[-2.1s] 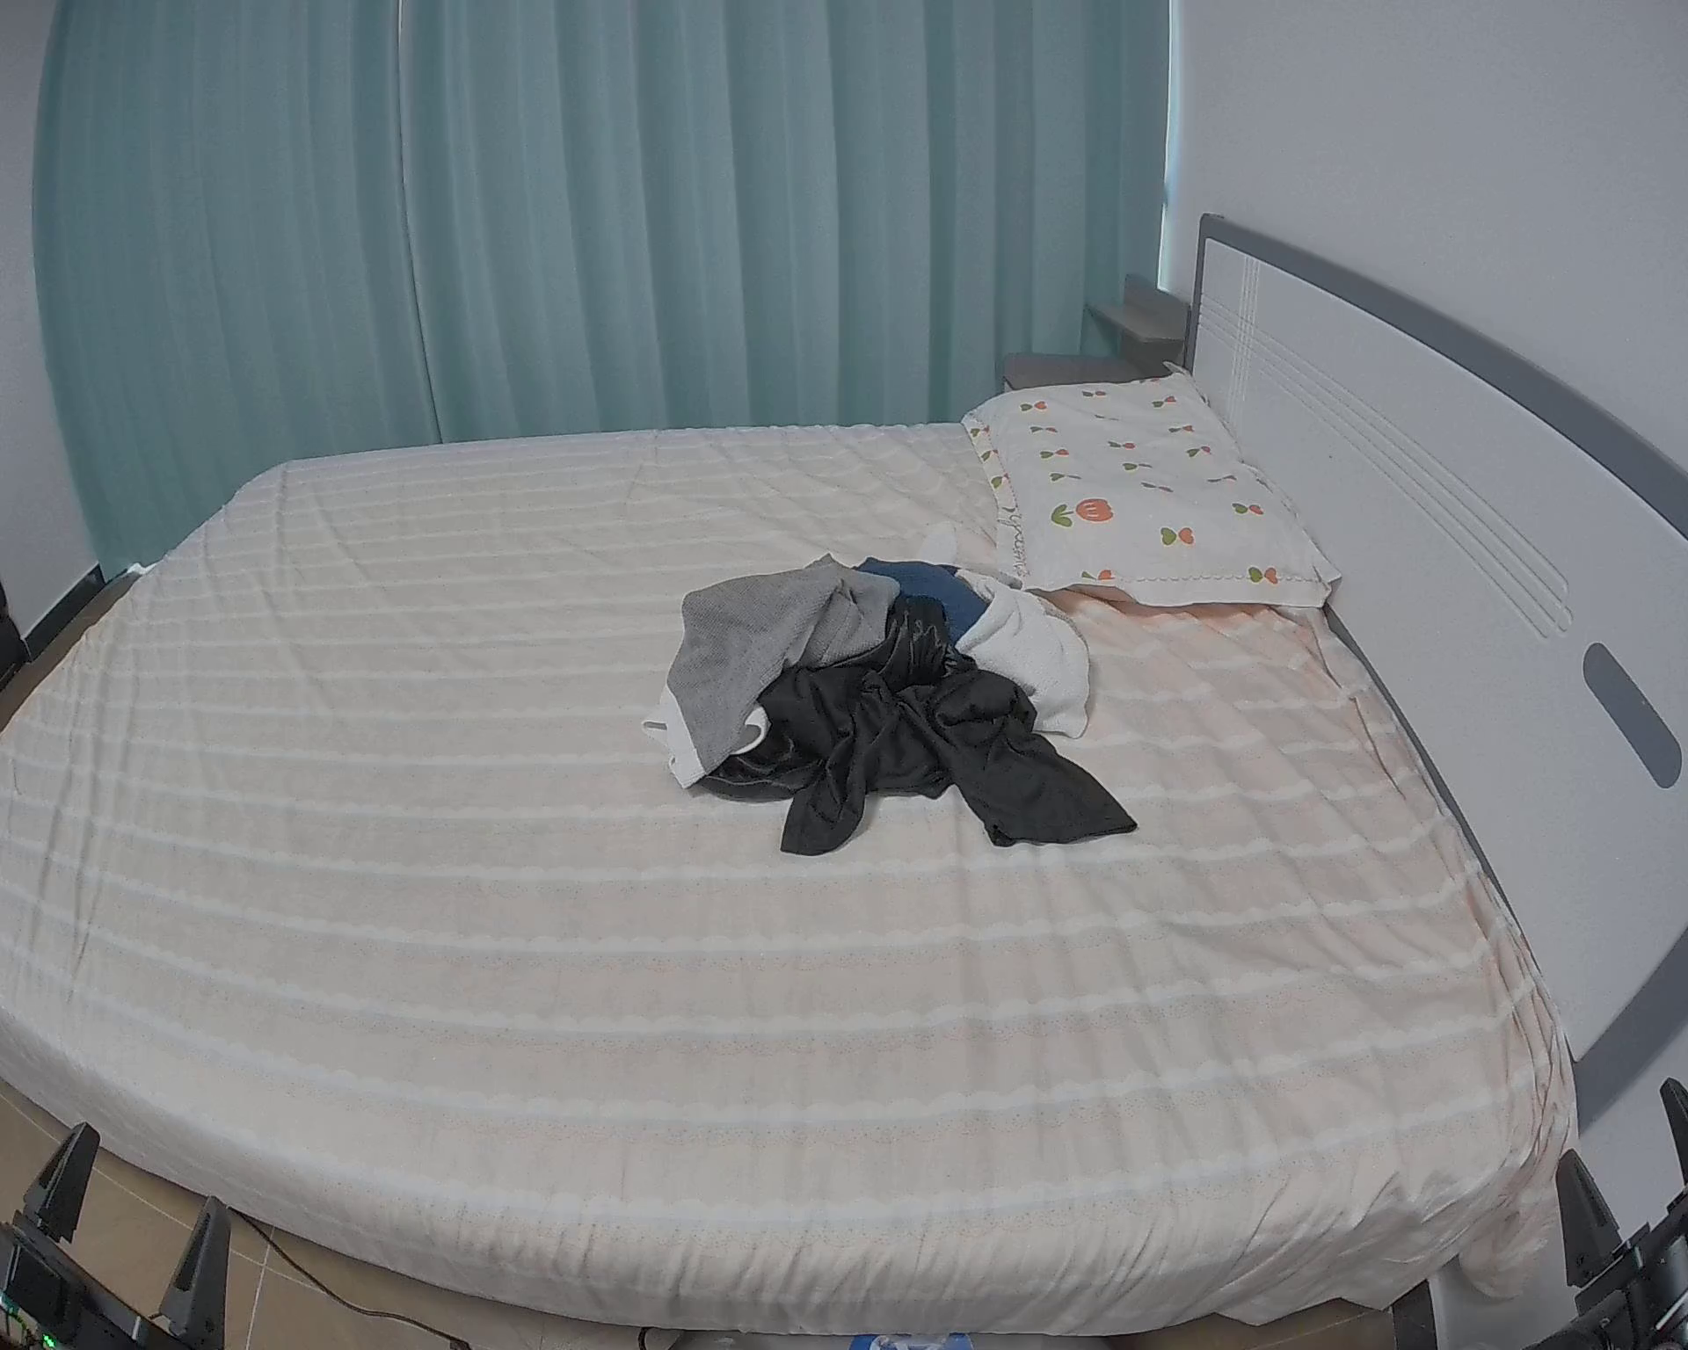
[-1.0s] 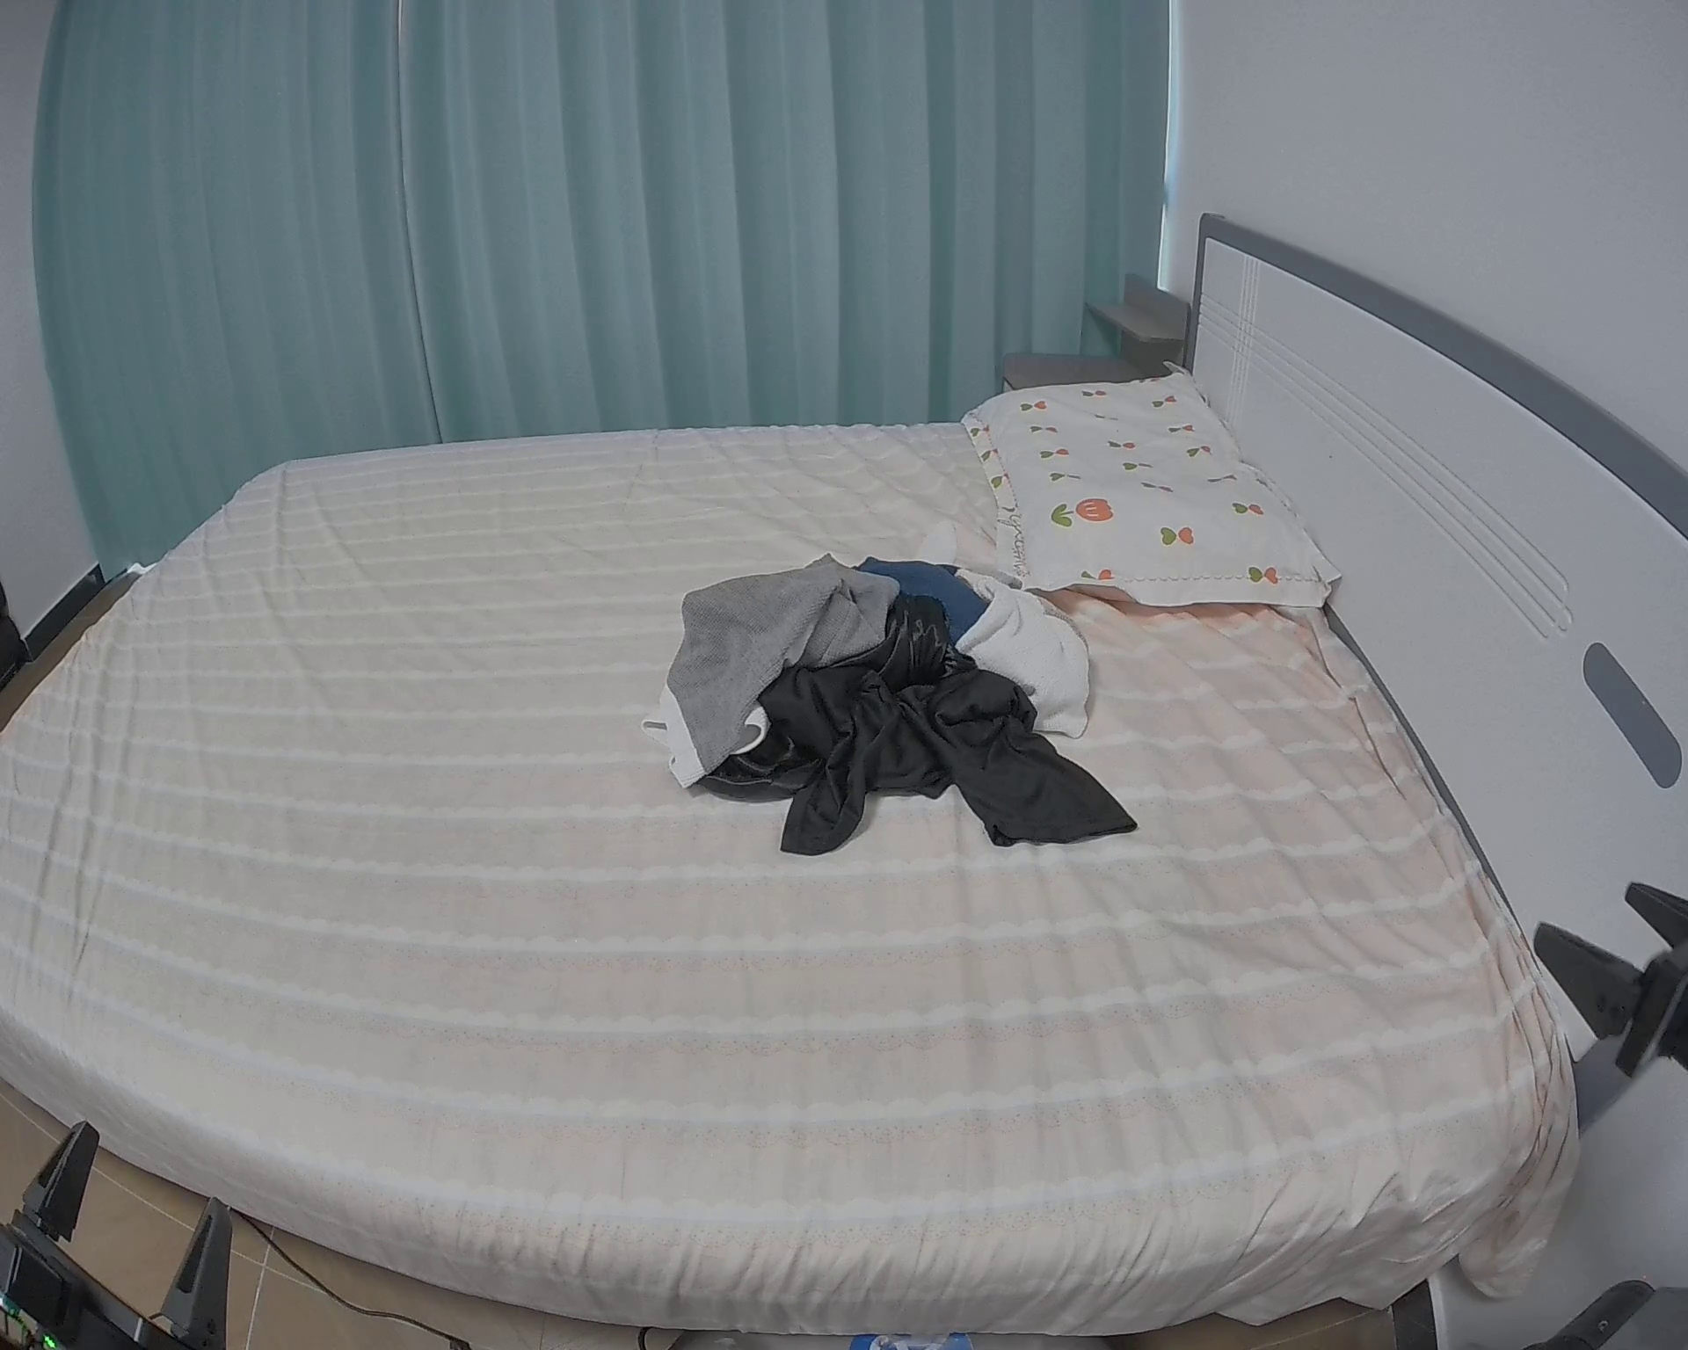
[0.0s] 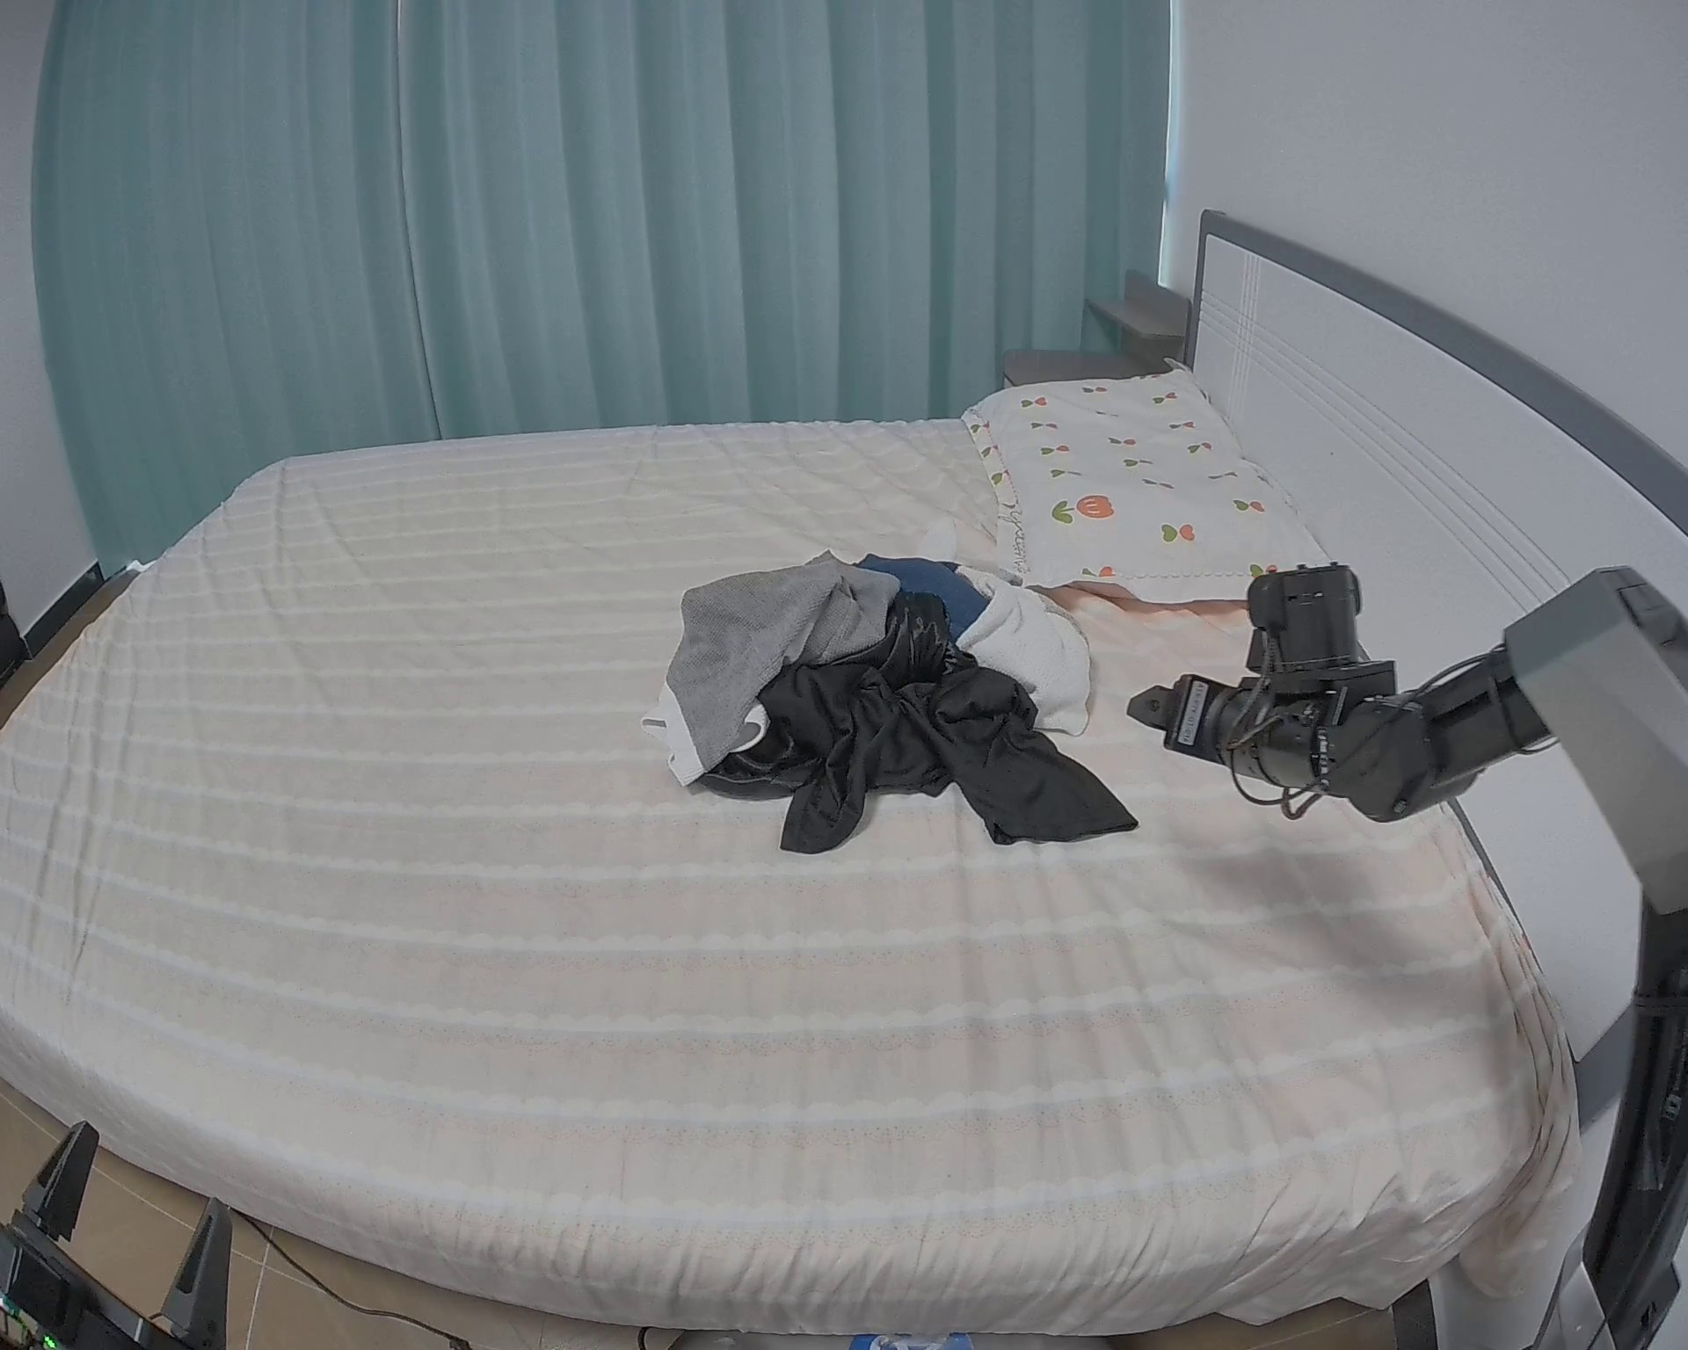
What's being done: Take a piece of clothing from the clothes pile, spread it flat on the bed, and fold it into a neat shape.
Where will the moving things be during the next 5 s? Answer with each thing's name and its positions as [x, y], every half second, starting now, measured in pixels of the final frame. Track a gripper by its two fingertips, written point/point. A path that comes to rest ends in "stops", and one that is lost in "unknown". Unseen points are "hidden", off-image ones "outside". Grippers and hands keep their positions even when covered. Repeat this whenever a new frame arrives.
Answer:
black T-shirt: [934, 751] [934, 751] [934, 751] [931, 754] [928, 757] [942, 796] [978, 872] [988, 901] [996, 913] [1011, 918] [1044, 910]
robot's left gripper: [92, 1127]/[215, 1201] [91, 1127]/[215, 1201] [92, 1127]/[215, 1201] [91, 1127]/[215, 1201] [91, 1127]/[214, 1200] [46, 1079]/[161, 1162] [88, 925]/[206, 1012] [409, 906]/[552, 967] [740, 894]/[888, 931] [806, 872]/[945, 892] [790, 843]/[916, 833]
robot's right gripper: [1132, 699]/[1233, 732] [1051, 759]/[1140, 798] [1042, 792]/[1116, 824] [1072, 788]/[1078, 790] [1077, 836]/[1083, 838] [1099, 902]/[1106, 903] [1142, 842]/[1148, 844] [1121, 821]/[1128, 823] [1079, 832]/[1087, 833] [1112, 801]/[1118, 802] [1222, 679]/[1225, 682]

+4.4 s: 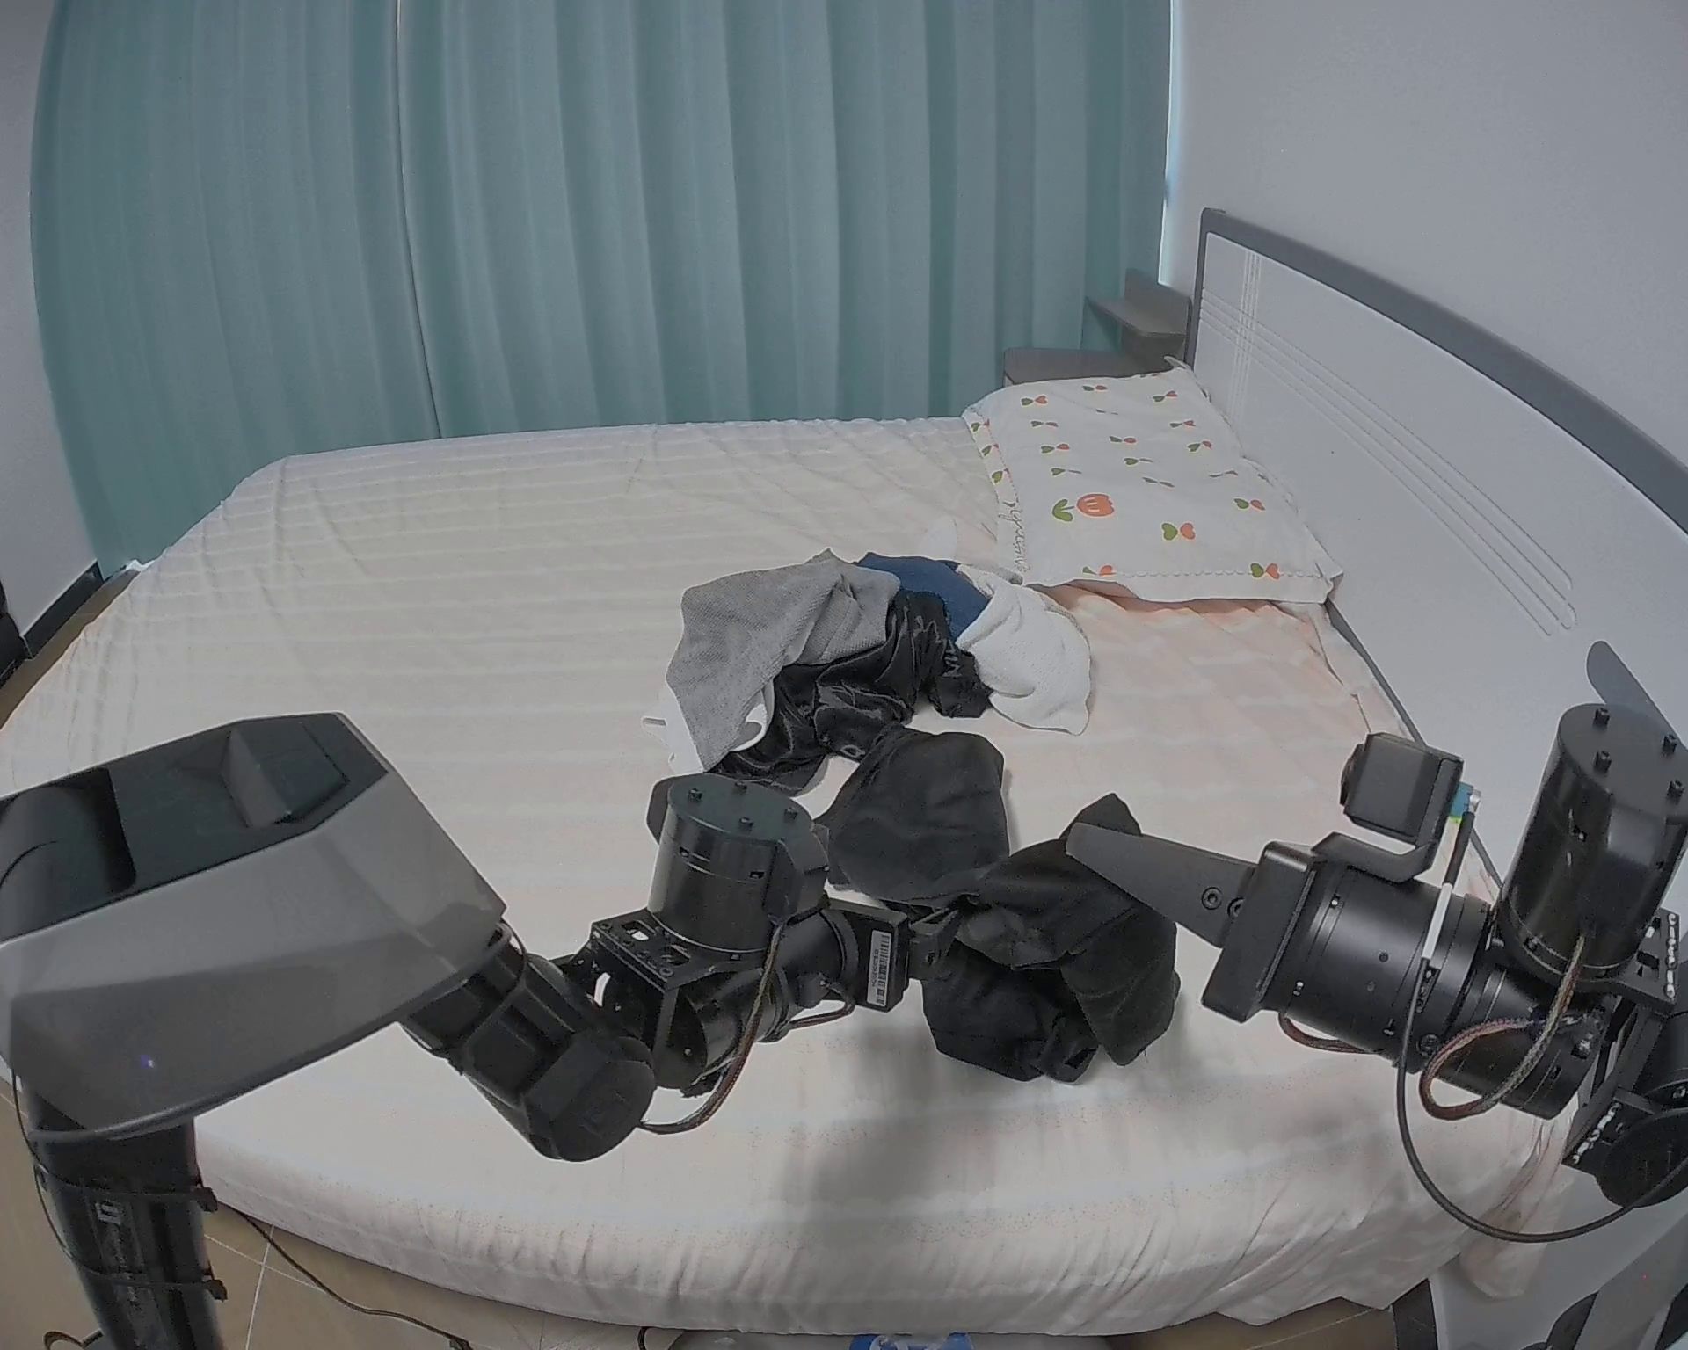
black T-shirt: [1002, 920] [1035, 912] [1067, 904] [1072, 908] [1039, 898] [984, 887] [948, 891] [935, 906] [930, 907] [934, 897] [937, 888]
robot's left gripper: [806, 880]/[947, 907] [795, 846]/[926, 848] [804, 847]/[917, 814] [847, 864]/[854, 861] [801, 812]/[809, 809] [634, 797]/[643, 793] [598, 836]/[608, 831] [600, 856]/[609, 852] [603, 863]/[612, 858] [595, 857]/[604, 852] [570, 830]/[578, 823]
robot's right gripper: [1092, 820]/[1098, 821] [1191, 720]/[1195, 723] [1266, 634]/[1268, 638] [1230, 678]/[1234, 681] [1232, 658]/[1237, 662] [1228, 584]/[1236, 589] [1187, 627]/[1195, 631] [1201, 661]/[1209, 665] [1212, 679]/[1219, 682] [1217, 662]/[1225, 665] [1213, 621]/[1220, 625]

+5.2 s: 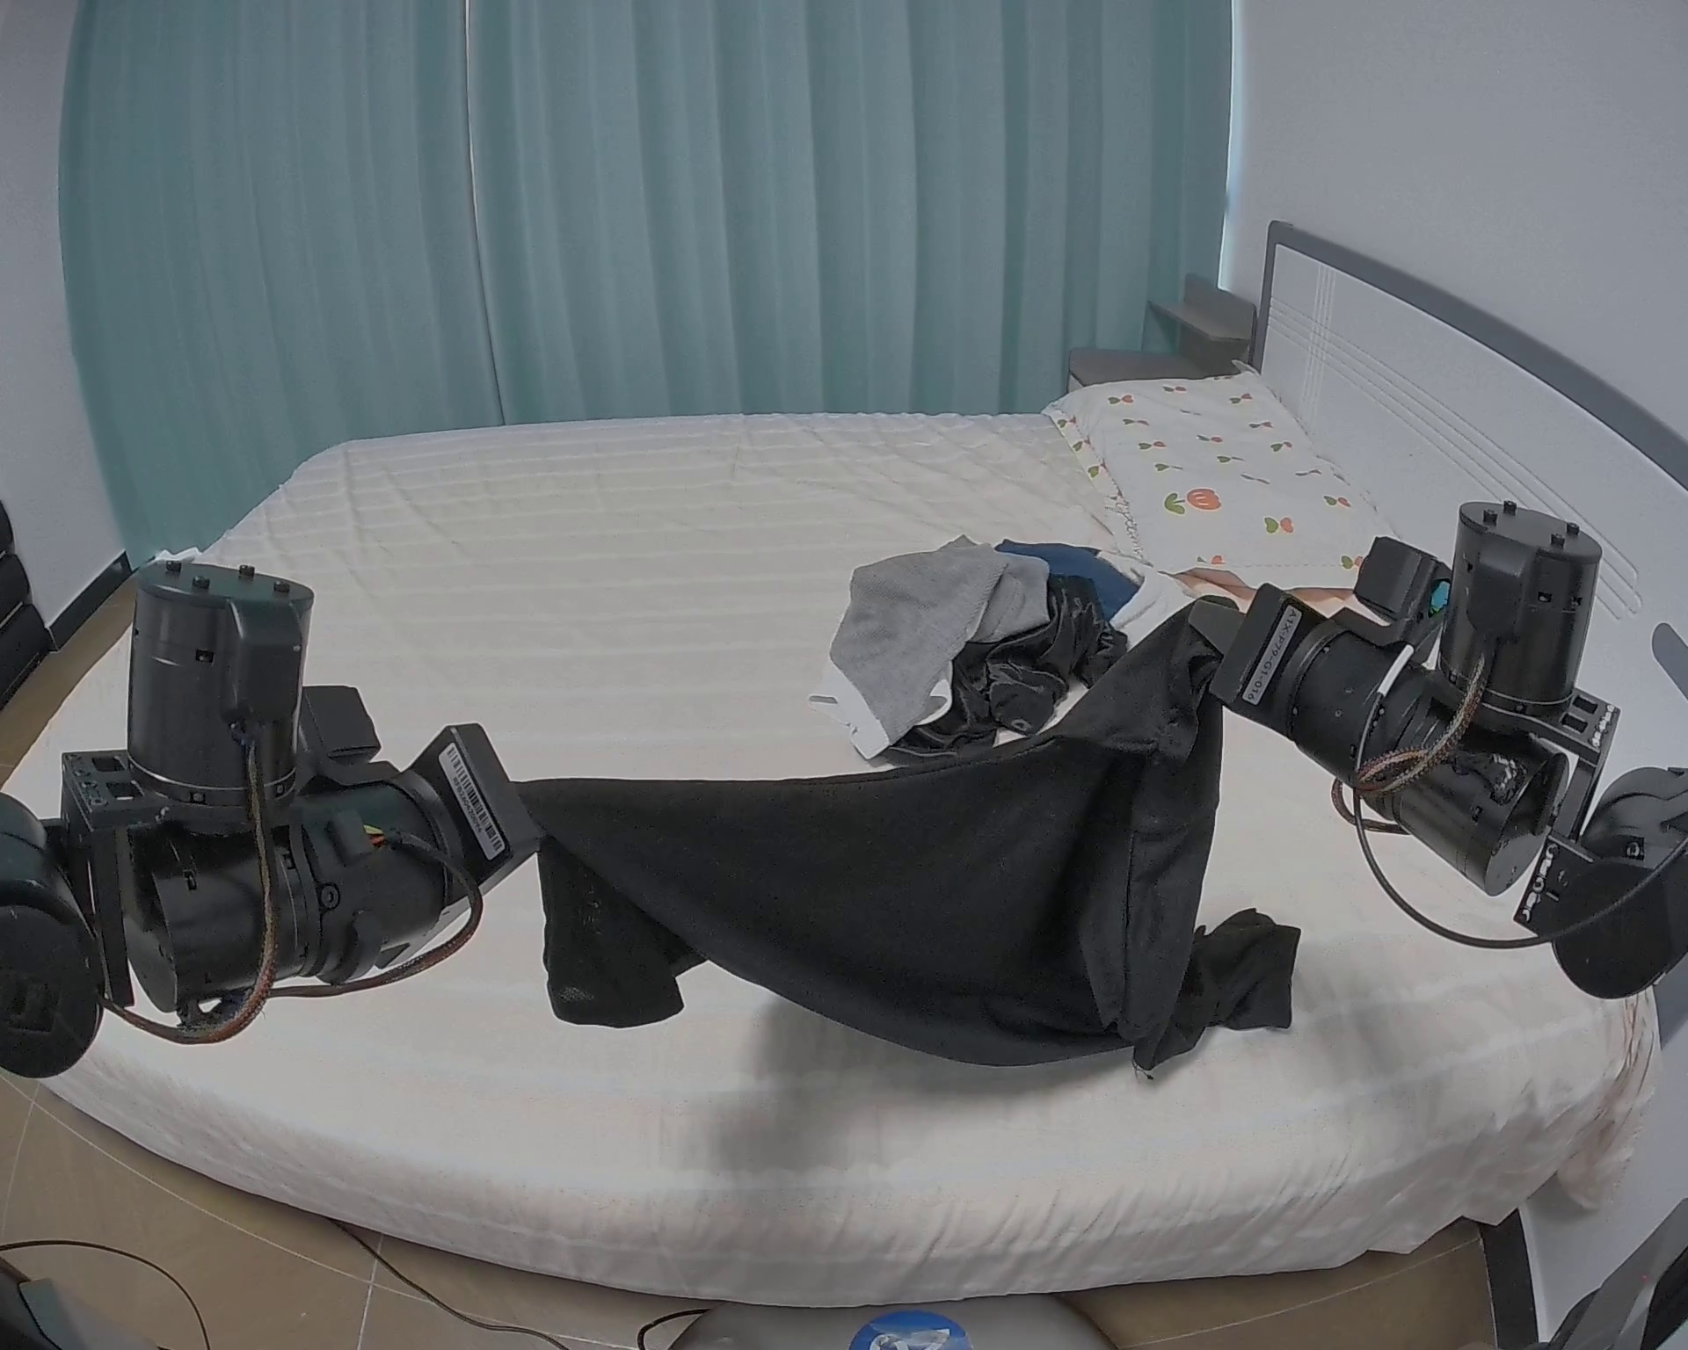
black T-shirt: [939, 883] [913, 883] [905, 885] [903, 888] [902, 916] [916, 909] [964, 788] [1006, 688] [989, 734] [955, 794] [940, 838]
robot's left gripper: [551, 821]/[559, 814] [524, 815]/[532, 809] [511, 807]/[518, 799] [502, 812]/[509, 805] [508, 844]/[516, 837] [509, 887]/[517, 881] [458, 678]/[465, 668] [507, 558]/[514, 548] [618, 626]/[624, 618] [670, 604]/[676, 597] [678, 617]/[686, 609]
robot's right gripper: [1207, 601]/[1215, 605] [1200, 574]/[1208, 578] [1203, 561]/[1211, 566] [1206, 558]/[1214, 563] [1223, 611]/[1230, 615] [1306, 663]/[1312, 666] [1550, 321]/[1551, 331] [1479, 119]/[1484, 129] [1334, 251]/[1340, 257] [1295, 394]/[1301, 399] [1267, 490]/[1273, 495]

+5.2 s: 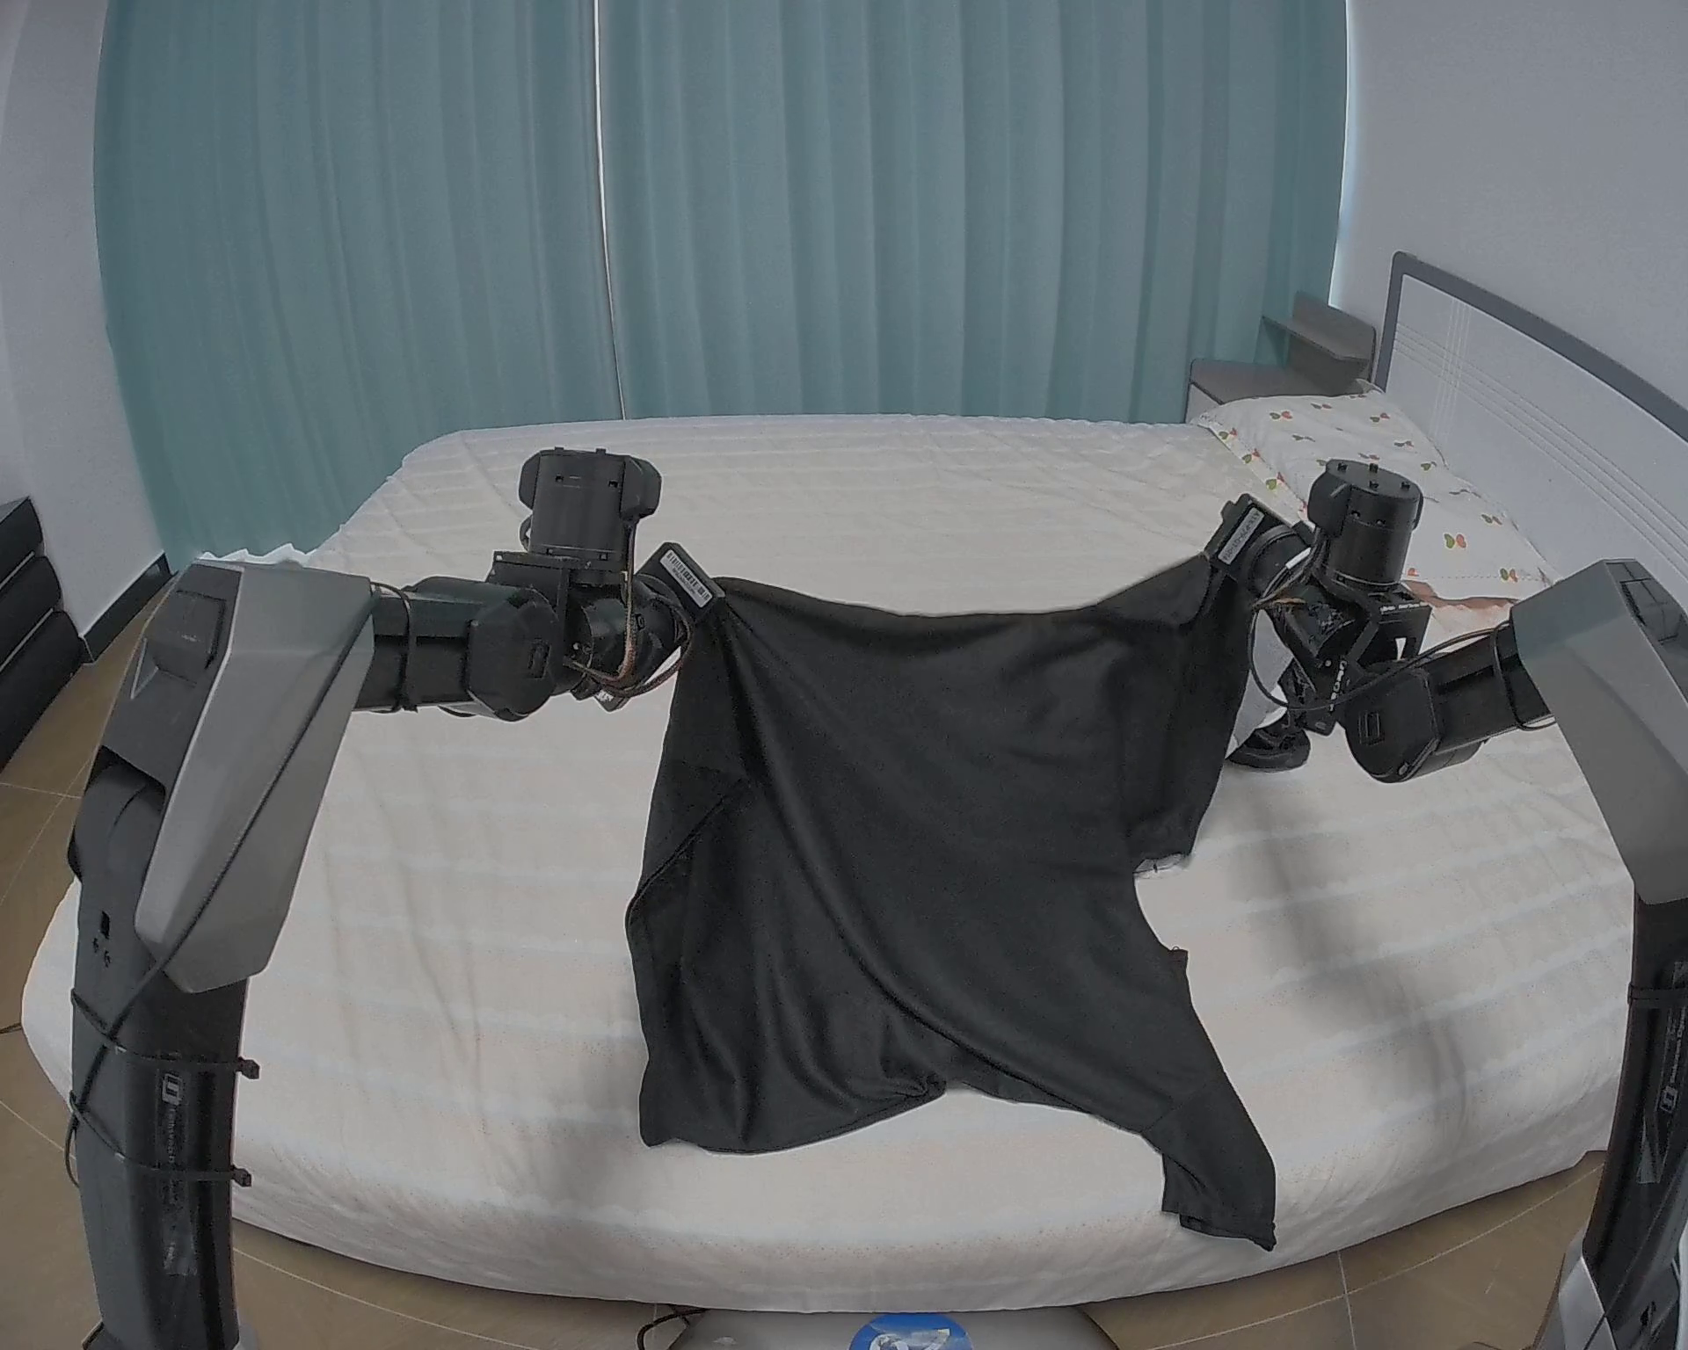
black T-shirt: [936, 860] [934, 954] stops
robot's left gripper: [655, 653]/[713, 594] [612, 735]/[694, 661] [602, 803]/[687, 725] [577, 952]/[671, 869] [556, 1007]/[652, 919] [600, 1051]/[697, 962] [624, 1081]/[724, 1008] [642, 1107]/[750, 1048] [680, 1107]/[728, 1087] [663, 1094]/[671, 1091] [632, 1077]/[640, 1074]
robot's right gripper: [1228, 508]/[1271, 539] [1171, 639]/[1260, 686] [1204, 741]/[1288, 786] [1284, 838]/[1363, 886] [1300, 877]/[1374, 927] [1235, 902]/[1312, 954] [1222, 916]/[1299, 966] [1216, 911]/[1294, 961] [1197, 913]/[1277, 961] [1163, 919]/[1243, 967] [1192, 940]/[1196, 943]

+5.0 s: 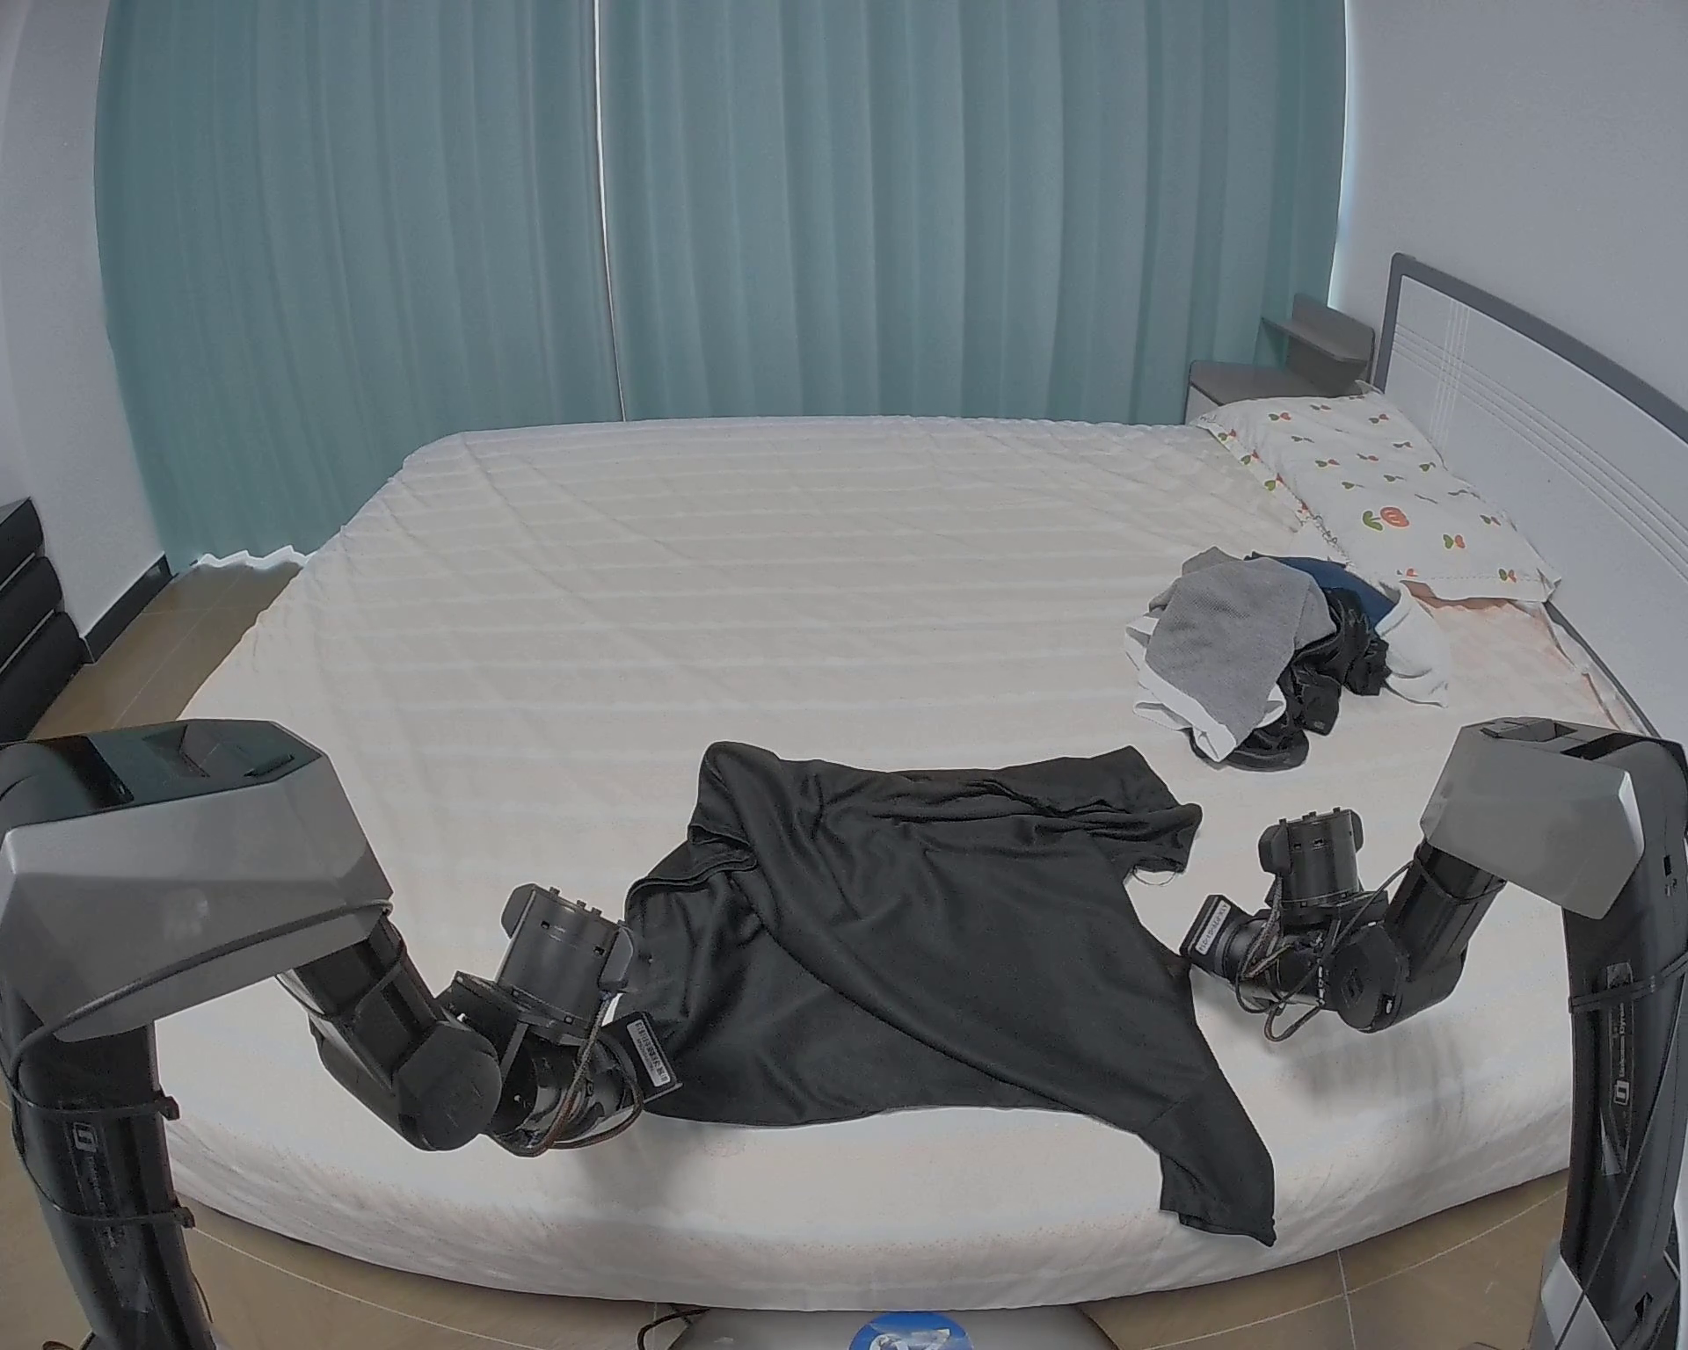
black T-shirt: [931, 954] [928, 957] [918, 965] [902, 973] [908, 971] [919, 967] [905, 973] [905, 973] [905, 973] [905, 943] [905, 925]
robot's left gripper: [632, 1077]/[640, 1074] [615, 1082]/[623, 1079] [565, 1110]/[573, 1108] [526, 1127]/[535, 1125] [526, 1122]/[534, 1120] [510, 1182]/[519, 1181] [481, 1174]/[601, 1165] [499, 1128]/[623, 1094] [537, 1102]/[653, 1043] [542, 1136]/[656, 1073] [540, 1134]/[653, 1070]
robot's right gripper: [1192, 940]/[1196, 943] [1256, 906]/[1261, 909] [1150, 895]/[1223, 955] [1166, 934]/[1175, 942] [1253, 890]/[1257, 894] [1357, 858]/[1361, 861] [1280, 859]/[1344, 912] [1264, 1001]/[1342, 1046] [1199, 1122]/[1287, 1140] [1175, 1132]/[1263, 1154] [1161, 1088]/[1247, 1113]

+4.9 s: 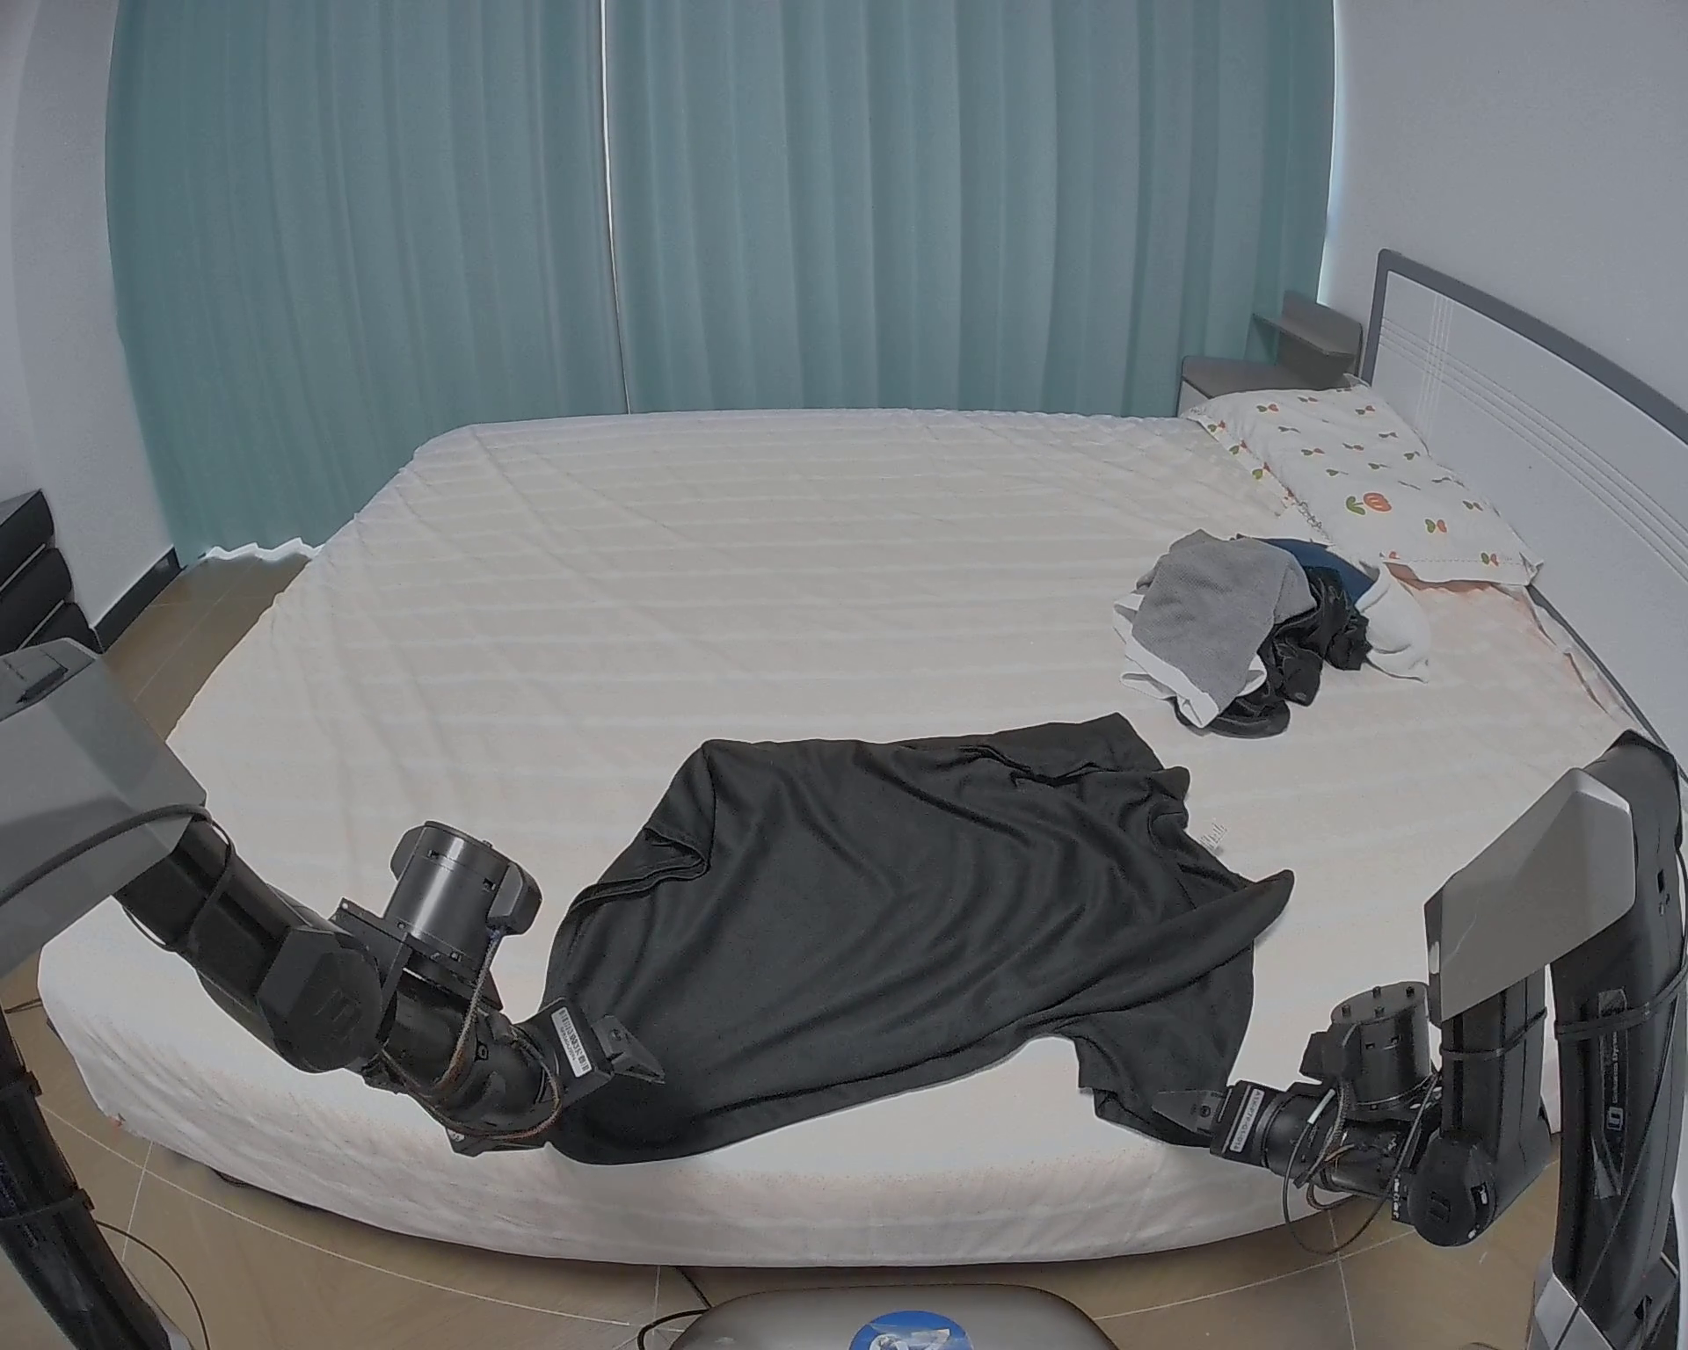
black T-shirt: [905, 925] [905, 925] [918, 944] [928, 960] [928, 960] [928, 999] [928, 1035] [928, 1049] [928, 1049] [922, 1047] [913, 1042]
robot's left gripper: [541, 1135]/[655, 1072] [538, 1136]/[651, 1073] [536, 1150]/[652, 1091] [531, 1168]/[650, 1120] [543, 1145]/[657, 1083] [554, 1094]/[657, 1013] [571, 997]/[665, 906] [598, 923]/[685, 843] [617, 913]/[700, 841] [639, 894]/[661, 874] [588, 834]/[593, 830]
robot's right gripper: [1165, 1093]/[1252, 1119] [1230, 1124]/[1235, 1126] [1283, 1176]/[1288, 1177] [1301, 1238]/[1307, 1238] [1243, 1106]/[1333, 1126] [1227, 975]/[1285, 1049] [1225, 976]/[1271, 1055] [1220, 998]/[1267, 1076] [1211, 1013]/[1261, 1088] stops

